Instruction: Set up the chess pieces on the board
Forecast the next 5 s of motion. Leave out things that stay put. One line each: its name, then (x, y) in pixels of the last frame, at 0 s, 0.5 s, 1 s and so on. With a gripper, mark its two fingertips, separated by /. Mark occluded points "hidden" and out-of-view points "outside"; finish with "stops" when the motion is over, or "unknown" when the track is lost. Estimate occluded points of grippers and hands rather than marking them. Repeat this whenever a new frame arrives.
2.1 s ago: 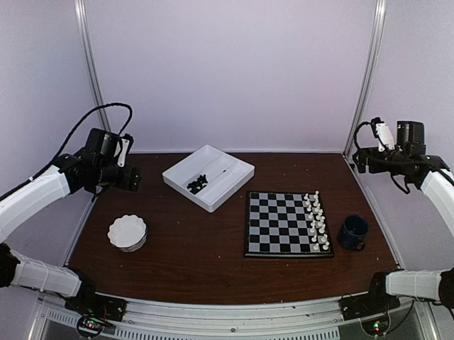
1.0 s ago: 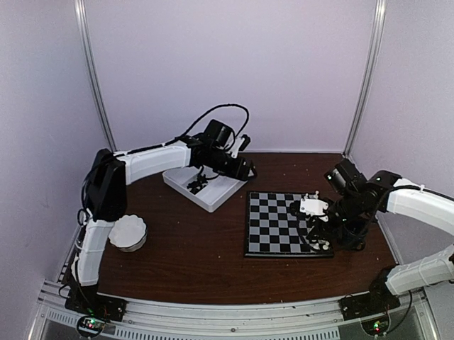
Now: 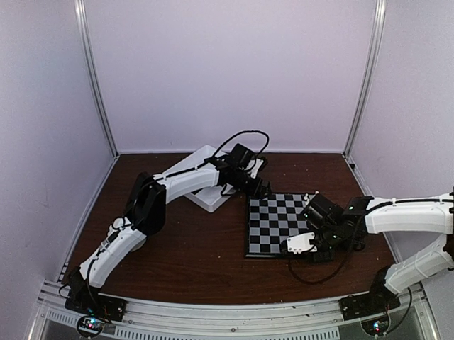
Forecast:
black and grey chessboard: (288, 223) (281, 224) (280, 229) (285, 234) (287, 235) (287, 235) (287, 235) (287, 235) (280, 233) (278, 231) (284, 234)
left gripper: (265, 198)/(270, 193) (254, 205)/(260, 200) (247, 223)/(253, 217) (244, 231)/(249, 224) (240, 227)/(244, 222) (243, 232)/(247, 226) (243, 237)/(249, 230) (243, 237)/(249, 230) (240, 239)/(245, 232) (239, 242)/(244, 235) (243, 251)/(248, 244)
right gripper: (308, 261)/(306, 254) (311, 252)/(309, 246) (320, 240)/(317, 235) (320, 251)/(318, 245) (314, 278)/(312, 271) (301, 280)/(299, 273) (317, 279)/(315, 273) (334, 272)/(331, 265) (325, 256)/(323, 250) (320, 241)/(319, 235) (327, 237)/(325, 231)

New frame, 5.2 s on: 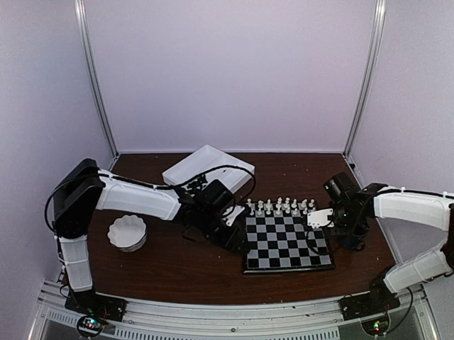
white divided tray: (209, 177) (209, 177) (209, 177) (208, 177) (202, 182) (195, 198) (195, 218) (193, 238) (191, 242) stops
black chess piece: (201, 179) (201, 179) (201, 179) (201, 179) (197, 185) (193, 205) hidden (194, 247) (192, 249) stops
black chess piece: (196, 187) (196, 187) (196, 187) (198, 187) (197, 194) (195, 213) (198, 238) (197, 262) stops
black chess pawn: (194, 184) (194, 184) (194, 184) (195, 184) (193, 191) (190, 210) hidden (192, 258) stops
left gripper: (245, 254)/(250, 247) (213, 207)/(219, 203) (193, 180)/(199, 177) (191, 182)/(197, 179) (188, 190)/(194, 186) (188, 210)/(193, 203) (189, 236)/(194, 229) (186, 260)/(191, 252) (166, 208)/(169, 198) (148, 177)/(150, 169) (137, 168)/(141, 162)
right gripper: (329, 236)/(327, 229) (315, 259)/(313, 252) (305, 273)/(303, 266) (304, 273)/(302, 266) (304, 273)/(302, 266) (304, 273)/(302, 266) (304, 272)/(303, 265) (301, 263)/(300, 255) (263, 239)/(263, 231) (220, 234)/(220, 227) (192, 244)/(193, 237)

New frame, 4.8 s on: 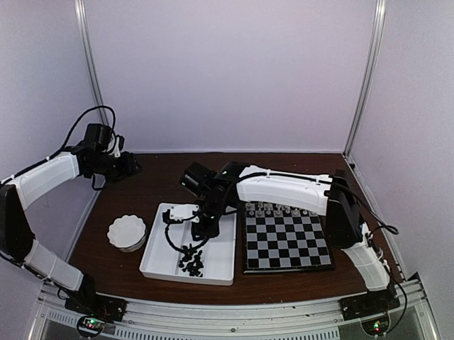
black chess piece: (191, 249) (191, 249) (191, 249) (191, 249) (208, 245) (250, 255) (259, 259) (262, 260) stops
left gripper: (138, 173)/(142, 167) (136, 162)/(140, 156) (136, 161)/(140, 156) (135, 161)/(138, 155) (133, 162)/(137, 156) (134, 165)/(138, 160) (136, 167)/(139, 161) stops
right gripper: (194, 242)/(195, 234) (190, 247)/(191, 240) (189, 251)/(191, 245) (189, 251)/(191, 246) (207, 246)/(208, 242) (249, 256)/(250, 251) (259, 260)/(259, 255) (261, 261)/(262, 257) (262, 262)/(263, 257) (260, 255)/(261, 248) (253, 230)/(254, 223)

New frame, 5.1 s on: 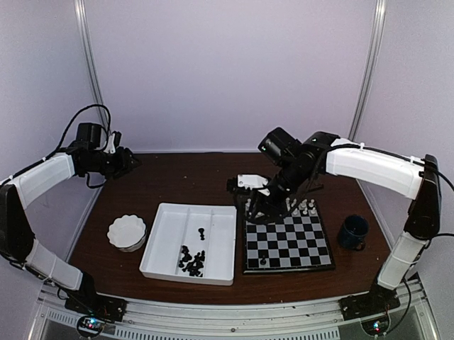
black chess piece: (196, 264) (196, 264) (196, 264) (196, 264) (196, 264) (196, 264) (198, 259) (215, 256) (237, 254) (251, 252) (251, 252)
right gripper: (251, 223)/(252, 216) (212, 227)/(213, 220) (197, 237)/(198, 230) (199, 254)/(199, 248) (195, 266)/(196, 260) (195, 266)/(196, 262) (198, 260)/(198, 256) (215, 257)/(215, 253) (236, 254)/(237, 250) (245, 252)/(245, 248) (227, 249)/(228, 244)

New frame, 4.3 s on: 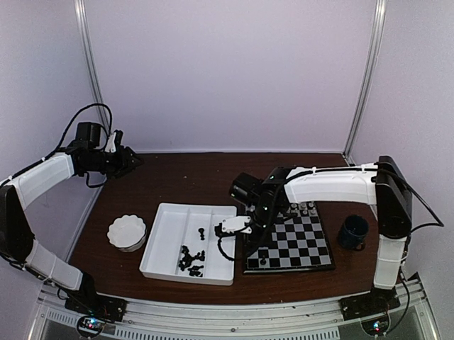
black chess pawn: (189, 258) (189, 258) (189, 258) (189, 258) (189, 258) (189, 258) (190, 258) (191, 258) (220, 249) (262, 241) (264, 246)
right gripper: (250, 253)/(251, 249) (233, 250)/(234, 245) (215, 248)/(216, 242) (198, 245)/(198, 239) (193, 252)/(193, 246) (188, 259)/(188, 253) (188, 260)/(189, 255) (191, 259)/(191, 255) (220, 250)/(220, 245) (262, 241)/(263, 237) (264, 246)/(265, 242)

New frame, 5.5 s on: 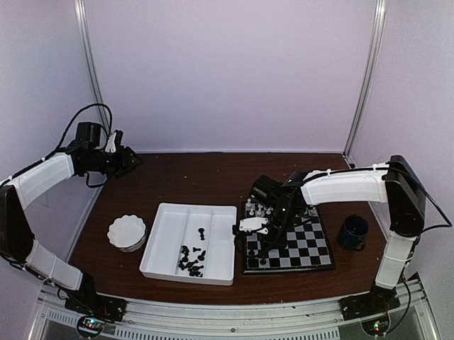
black chess piece: (251, 252) (251, 252) (251, 252) (256, 249) (264, 243) (279, 258) (274, 262) stops
right gripper: (262, 253)/(263, 249) (262, 254)/(263, 248) (253, 246)/(254, 240) (255, 249)/(256, 244) (263, 242)/(264, 238) (279, 258)/(280, 253) (274, 262)/(275, 258) (272, 261)/(273, 254) (245, 229)/(246, 223) (200, 241)/(201, 234) (194, 258)/(195, 251)

